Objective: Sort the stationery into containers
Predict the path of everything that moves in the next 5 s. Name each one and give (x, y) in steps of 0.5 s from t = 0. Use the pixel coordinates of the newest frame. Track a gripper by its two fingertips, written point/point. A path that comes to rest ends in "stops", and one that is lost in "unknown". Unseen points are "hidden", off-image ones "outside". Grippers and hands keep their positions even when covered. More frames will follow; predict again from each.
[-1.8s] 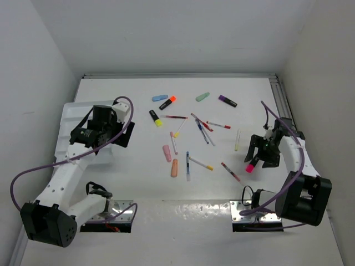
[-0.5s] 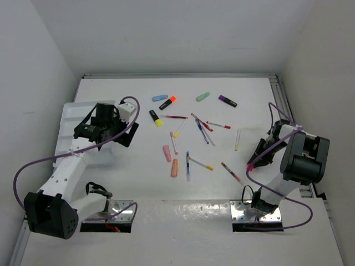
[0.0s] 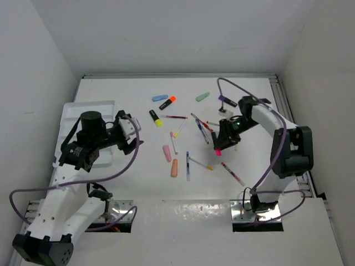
black highlighter with pink cap: (216, 144) (183, 152) (176, 156) (173, 158) (162, 156) (148, 154) hidden hidden hidden hidden (92, 161)
robot's left gripper: (135, 124)/(144, 141) (167, 141)/(163, 158) (174, 148)/(170, 159) (174, 154)/(170, 160) (167, 154)/(166, 157) (128, 159)/(127, 162) (99, 139)/(99, 142) (86, 148)/(86, 151) (90, 155)/(90, 158) (90, 150)/(90, 159) (96, 114)/(98, 124)
robot's right gripper: (216, 149)/(218, 150) (184, 158)/(186, 158) (177, 163)/(178, 163) (176, 163)/(177, 163) (177, 158)/(179, 159) (203, 142)/(207, 143) (205, 146)/(208, 147) (206, 148)/(209, 149) (210, 151)/(214, 153) (212, 155)/(219, 157) (212, 144)/(218, 144)

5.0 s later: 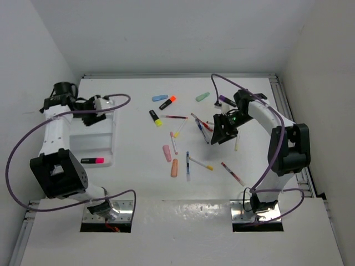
black highlighter with yellow cap: (155, 118) (155, 118) (155, 118) (155, 118) (155, 120) (155, 124) stops
robot's left gripper: (100, 110)/(103, 120) (146, 98)/(146, 106) (160, 97)/(161, 103) (156, 103)/(157, 105) (154, 112)/(155, 114) (146, 100)/(148, 106) (157, 124)/(161, 129) (155, 118)/(160, 123) (154, 120)/(161, 125) (153, 123)/(157, 125) (152, 124)/(155, 127)
robot's right gripper: (212, 143)/(218, 143) (215, 145)/(221, 145) (215, 145)/(221, 146) (215, 145)/(221, 146) (215, 145)/(221, 146) (215, 146)/(221, 147) (216, 147)/(222, 148) (215, 148)/(222, 149) (216, 148)/(224, 149) (222, 141)/(231, 143) (238, 139)/(248, 140)

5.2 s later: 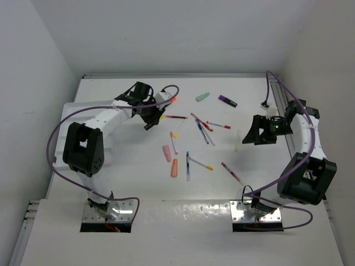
black highlighter with yellow cap: (154, 122) (160, 124) (154, 115) (132, 120) (112, 134) (94, 150) (85, 153) (77, 155) (73, 157) (74, 159) hidden
robot's left gripper: (155, 119)/(158, 123) (161, 121)/(163, 125) (156, 112)/(158, 117) (134, 114)/(135, 119) (111, 131)/(112, 136) (96, 148)/(95, 154) (86, 154)/(86, 159) (77, 155)/(76, 160) (73, 152)/(73, 157) (73, 146)/(72, 157) (124, 86)/(128, 96)
robot's right gripper: (243, 142)/(253, 143) (254, 148)/(267, 148) (250, 141)/(265, 141) (247, 151)/(261, 150) (244, 151)/(258, 150) (241, 152)/(254, 151) (241, 152)/(253, 152) (240, 150)/(252, 150) (240, 149)/(253, 149) (240, 149)/(253, 148) (238, 141)/(251, 141)

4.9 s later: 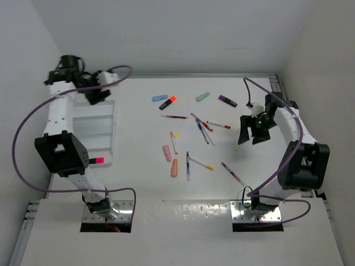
black highlighter with orange cap: (168, 103) (168, 103) (168, 103) (168, 103) (168, 108) (136, 102) (105, 136) (78, 151) (73, 155) (72, 156) (67, 159)
robot's left gripper: (101, 90)/(105, 100) (156, 89)/(162, 94) (169, 91)/(175, 96) (167, 100)/(172, 105) (168, 107)/(171, 110) (144, 96)/(146, 101) (106, 137)/(107, 142) (78, 148)/(78, 154) (74, 151)/(74, 156) (74, 152)/(73, 158) (73, 142)/(73, 154)
robot's right gripper: (239, 143)/(252, 143) (238, 140)/(250, 141) (237, 142)/(249, 143) (237, 142)/(249, 143) (236, 142)/(248, 143) (235, 140)/(247, 141) (232, 144)/(243, 145) (231, 145)/(242, 146) (230, 145)/(241, 145) (231, 144)/(243, 144) (232, 138)/(244, 138)

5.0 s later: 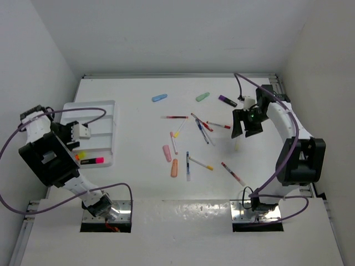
black highlighter with purple cap: (228, 101) (228, 101) (228, 101) (227, 98) (227, 105) (218, 104) (188, 111) (174, 112) (166, 111) (152, 111) (110, 113)
robot's left gripper: (72, 138)/(72, 151) (101, 92)/(108, 106) (123, 97)/(131, 108) (126, 98)/(134, 109) (132, 106)/(140, 117) (143, 119)/(151, 124) (154, 108)/(161, 107) (160, 106)/(167, 105) (164, 107)/(168, 107) (151, 104)/(153, 104) (112, 119)/(113, 122)
robot's right gripper: (233, 137)/(245, 136) (242, 102)/(254, 100) (232, 104)/(245, 99) (229, 101)/(233, 98) (229, 108)/(231, 106) (220, 109)/(223, 109) (189, 114)/(192, 114) (173, 117)/(176, 116) (166, 114)/(169, 112) (167, 115)/(177, 112) (206, 124)/(215, 124)

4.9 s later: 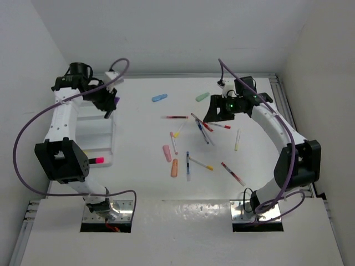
black highlighter with purple cap: (112, 108) (99, 138) (98, 148) (100, 153) (99, 155) (99, 156) (99, 156) hidden (99, 156) hidden (99, 156)
pastel pink mini highlighter: (167, 153) (167, 153) (167, 153) (167, 153) (167, 153) (167, 153) (167, 153) (167, 153) hidden hidden (128, 124)
robot's left gripper: (115, 105)/(117, 107) (100, 142)/(100, 146) (100, 148)/(100, 151) (100, 150)/(99, 155) (102, 130)/(103, 139) (143, 120)/(145, 130) (165, 142)/(159, 154) (172, 148)/(163, 156) (172, 149)/(164, 156) (167, 153)/(163, 156) (138, 125)/(137, 130)
robot's right gripper: (204, 121)/(214, 120) (208, 133)/(218, 134) (210, 134)/(219, 135) (211, 134)/(220, 135) (213, 134)/(223, 135) (219, 138)/(228, 139) (221, 139)/(230, 140) (225, 139)/(234, 141) (227, 140)/(236, 142) (229, 141)/(239, 143) (230, 143)/(241, 144)

